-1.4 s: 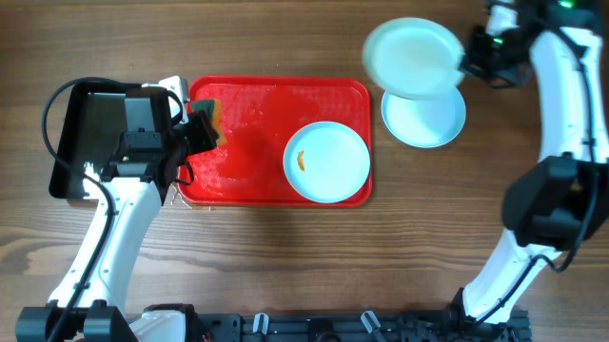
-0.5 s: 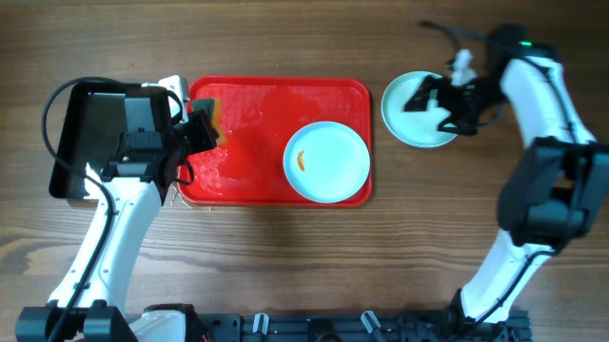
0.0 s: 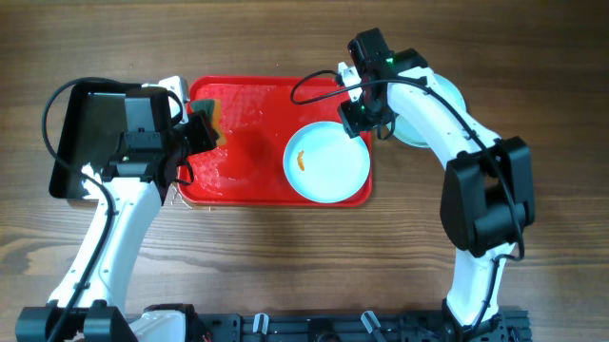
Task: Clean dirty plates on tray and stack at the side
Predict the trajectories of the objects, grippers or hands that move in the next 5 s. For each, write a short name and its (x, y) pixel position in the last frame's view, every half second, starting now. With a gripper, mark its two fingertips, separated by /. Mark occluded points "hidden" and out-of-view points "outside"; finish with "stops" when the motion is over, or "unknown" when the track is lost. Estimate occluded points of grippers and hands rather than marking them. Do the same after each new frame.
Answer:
light blue plate: (326, 161) (307, 161) (287, 161) (276, 161) (293, 161) (292, 161) (275, 154) (254, 146) (255, 148) stops
green and orange sponge: (208, 123) (208, 123) (208, 124) (208, 124) (208, 124) (208, 124) (229, 129) (257, 136) (255, 140) hidden (257, 145)
robot's left gripper: (207, 121)/(207, 121) (207, 121)/(207, 121) (207, 123)/(207, 123) (207, 123)/(207, 123) (207, 123)/(207, 123) (207, 123)/(207, 123) (216, 126)/(216, 126) (251, 131)/(251, 131) (259, 142)/(259, 142) (217, 149)/(217, 149) (241, 133)/(241, 133)
robot's right gripper: (347, 129)/(367, 121) (348, 143)/(356, 140) (291, 145)/(317, 139) (306, 177)/(313, 178) (303, 155)/(329, 161) (326, 178)/(343, 183) (310, 151)/(310, 151) (293, 148)/(293, 148) (294, 152)/(294, 152) stops

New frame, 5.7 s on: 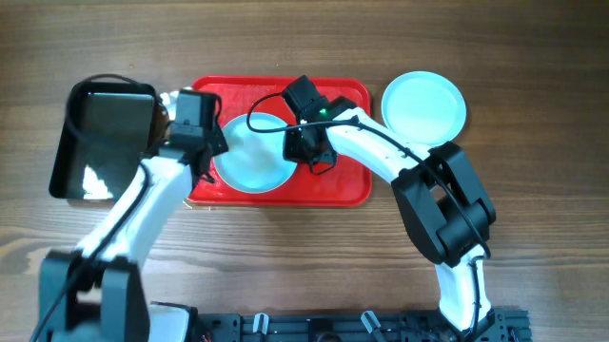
light blue plate: (255, 152) (295, 93) (325, 74) (359, 67) (401, 78) (432, 93) (423, 108) stops
robot's left gripper: (201, 136)/(201, 136) (206, 137)/(206, 137) (209, 137)/(209, 137) (211, 138)/(211, 137) (211, 138)/(211, 138) (211, 137)/(211, 137) (169, 119)/(169, 119) (90, 151)/(112, 132) (148, 159)/(170, 126) stops
robot's right gripper: (297, 156)/(297, 156) (333, 78)/(333, 77) (351, 41)/(352, 41) (347, 56)/(348, 56) (473, 72)/(473, 72) (473, 110)/(473, 110) (366, 107)/(398, 123) (263, 156)/(301, 151) (324, 176)/(374, 165) (336, 182)/(386, 168) (389, 156)/(435, 134)

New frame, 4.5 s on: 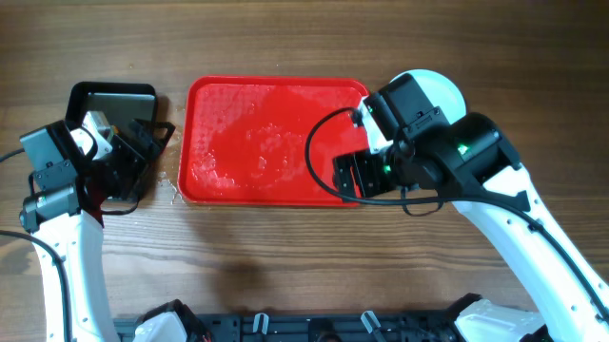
robot's left gripper: (152, 160)/(173, 127) (152, 159)/(173, 127) (152, 160)/(173, 127) (152, 160)/(173, 127) (152, 160)/(173, 127) (139, 164)/(165, 132) (164, 176)/(214, 185) (154, 182)/(204, 182) (154, 181)/(205, 182) (154, 181)/(206, 183) (163, 179)/(215, 185)
robot's right gripper: (336, 182)/(386, 168) (389, 156)/(435, 134) (410, 181)/(455, 163) (444, 173)/(495, 172) stops

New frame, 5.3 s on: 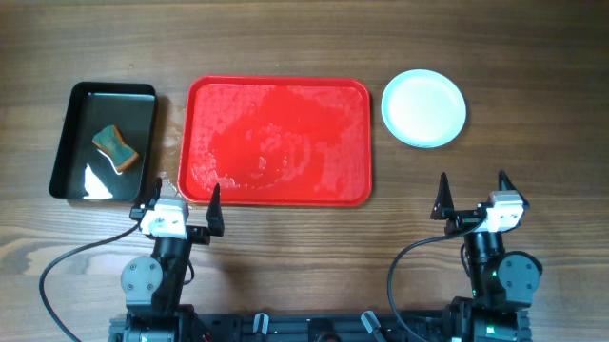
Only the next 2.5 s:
robot's left gripper: (163, 179)/(215, 185) (156, 180)/(209, 184) (144, 183)/(197, 180) stops

